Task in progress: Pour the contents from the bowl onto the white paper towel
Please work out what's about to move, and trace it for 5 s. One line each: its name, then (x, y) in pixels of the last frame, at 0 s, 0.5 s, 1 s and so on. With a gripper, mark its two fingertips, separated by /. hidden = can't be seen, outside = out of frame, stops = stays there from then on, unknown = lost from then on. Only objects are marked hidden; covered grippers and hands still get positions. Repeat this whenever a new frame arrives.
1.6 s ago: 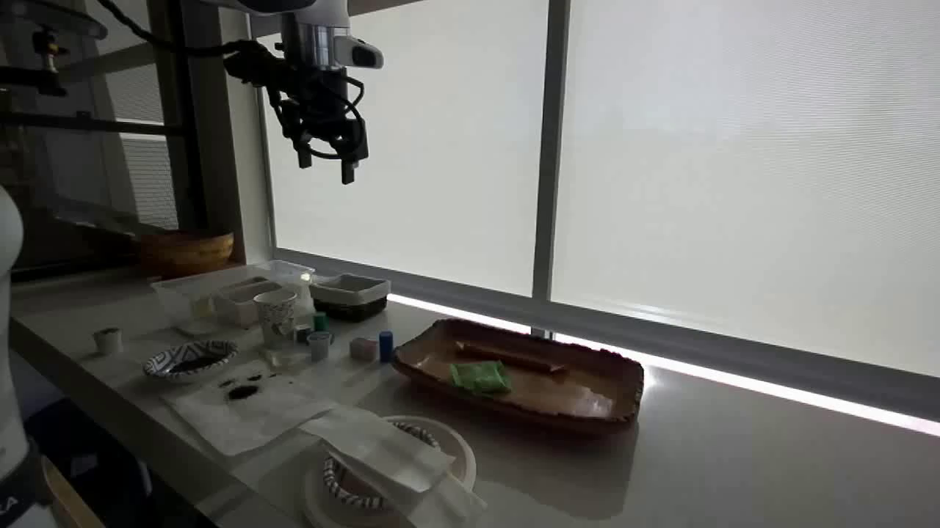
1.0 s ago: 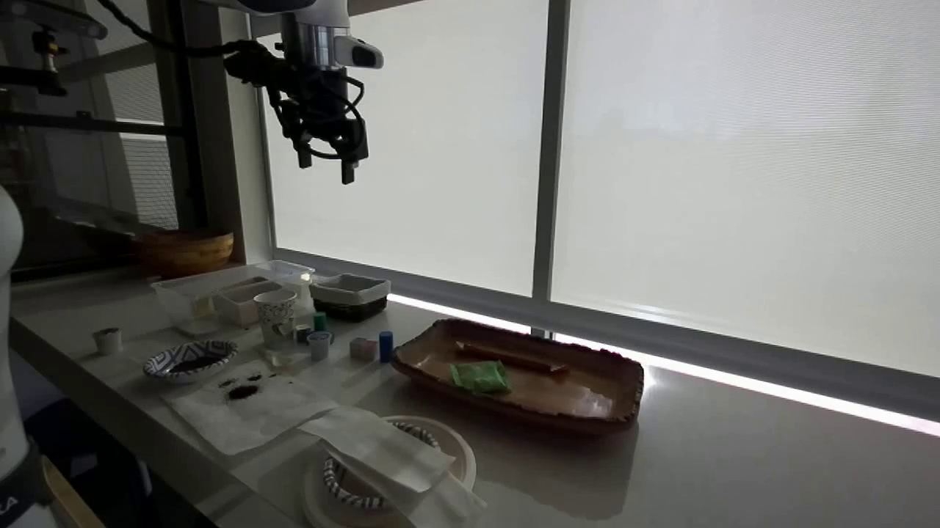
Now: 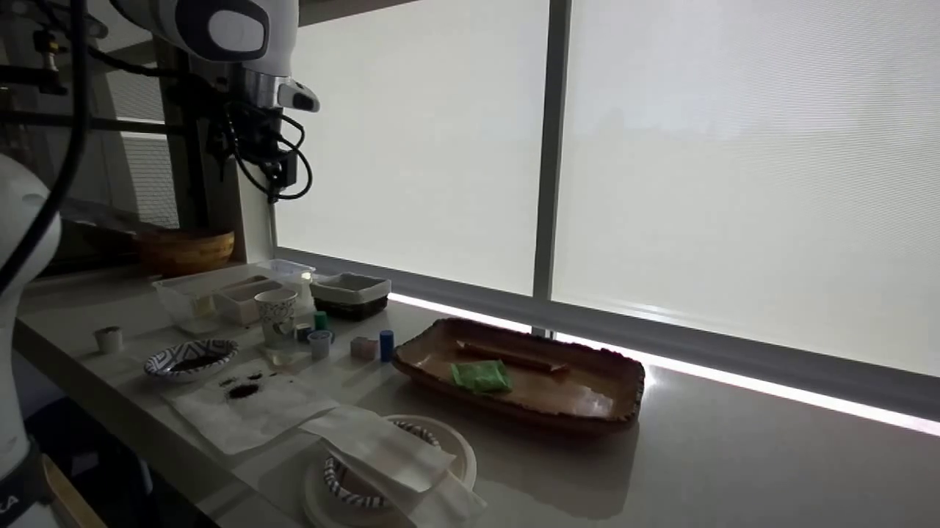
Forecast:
gripper: (272, 204)/(227, 185) (262, 239)/(220, 221) (262, 238)/(220, 219) (242, 283)/(198, 264) (243, 302)/(202, 288) (248, 300)/(207, 287) (225, 320)/(178, 313) (212, 341)/(166, 333) (225, 351)/(183, 340) (233, 361)/(193, 349) (236, 368)/(214, 362)

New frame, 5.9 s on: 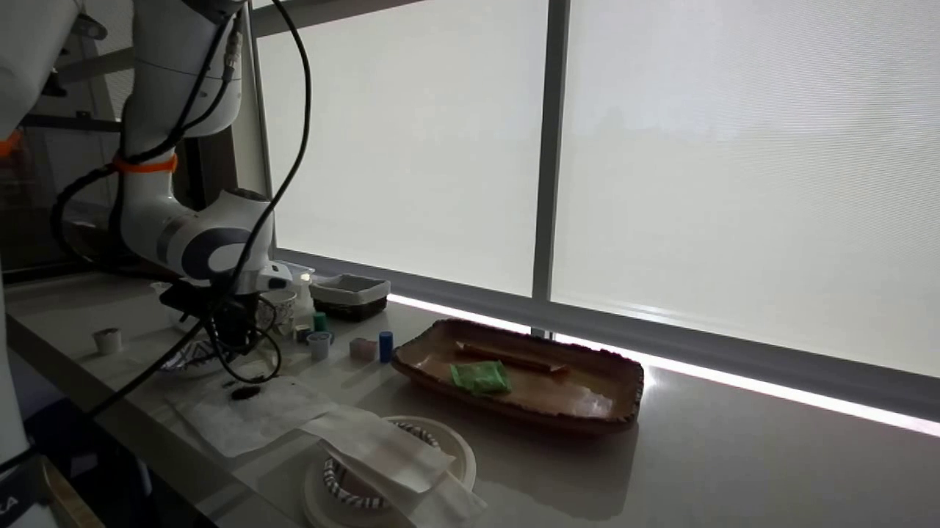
patterned paper bowl: (201, 355) (198, 347) (194, 340) (194, 332) (236, 312) (245, 313) (257, 317) (266, 320) (273, 321) stops
gripper: (231, 361)/(228, 360) (217, 353)/(215, 352) (211, 353)/(208, 352) (229, 329)/(227, 328) (270, 308)/(268, 308) (277, 308)/(275, 308) (287, 309)/(285, 309) (295, 309)/(293, 310) (299, 307)/(297, 308) stops

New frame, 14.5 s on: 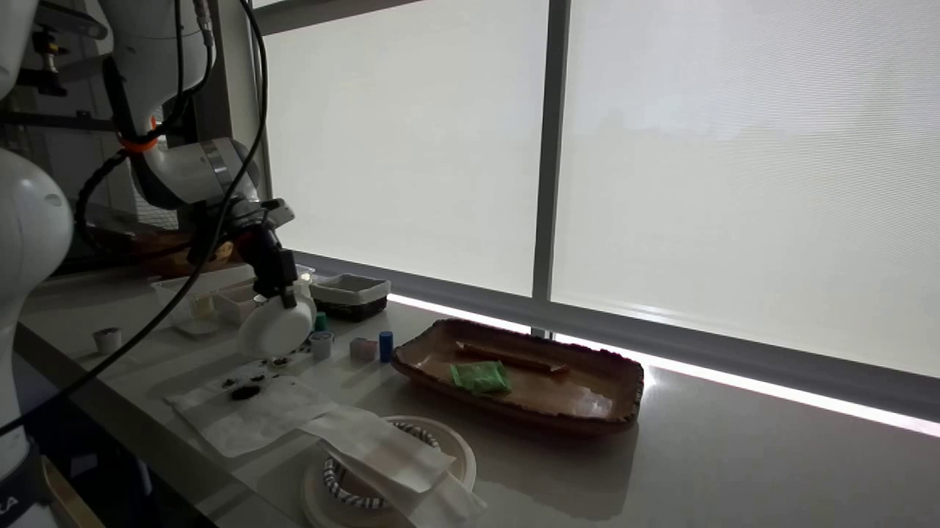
patterned paper bowl: (276, 327) (277, 326) (278, 326) (278, 326) (278, 326) (278, 326) (275, 326) (257, 326) (252, 316) (261, 309) (283, 304)
gripper: (295, 306)/(294, 307) (296, 306)/(295, 307) (297, 305)/(296, 307) (297, 305)/(295, 307) (296, 306)/(295, 307) (297, 306)/(296, 307) (295, 309)/(294, 310) (271, 315)/(270, 315) (264, 316)/(263, 315) (269, 311)/(269, 309) (281, 315)/(281, 313)

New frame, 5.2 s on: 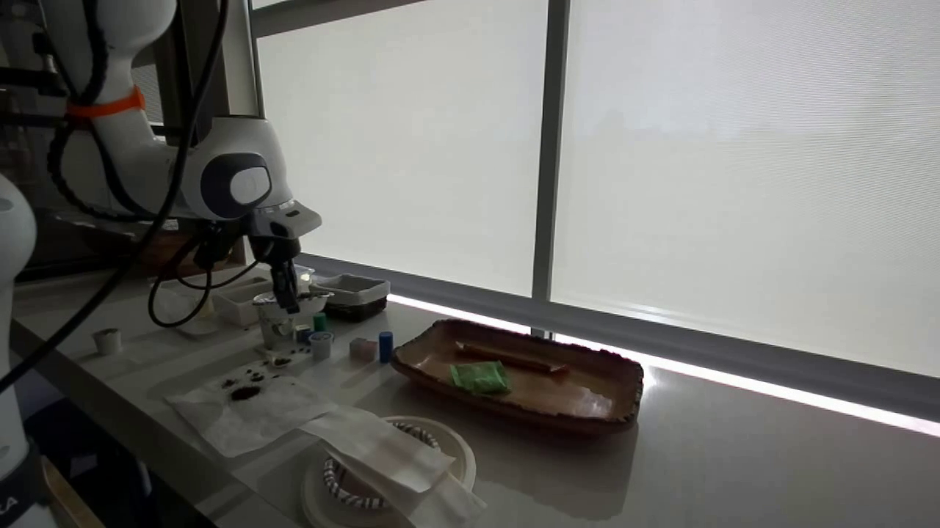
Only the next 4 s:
patterned paper bowl: (292, 302) (334, 289) (354, 285) (363, 289) (391, 302) (405, 316) (409, 320) stops
gripper: (295, 313)/(295, 311) (341, 294)/(340, 293) (362, 292)/(361, 291) (367, 295)/(367, 294) (395, 309)/(395, 308) (407, 322)/(407, 320) (412, 331)/(411, 326) (416, 329)/(417, 312) (397, 298)/(391, 280)

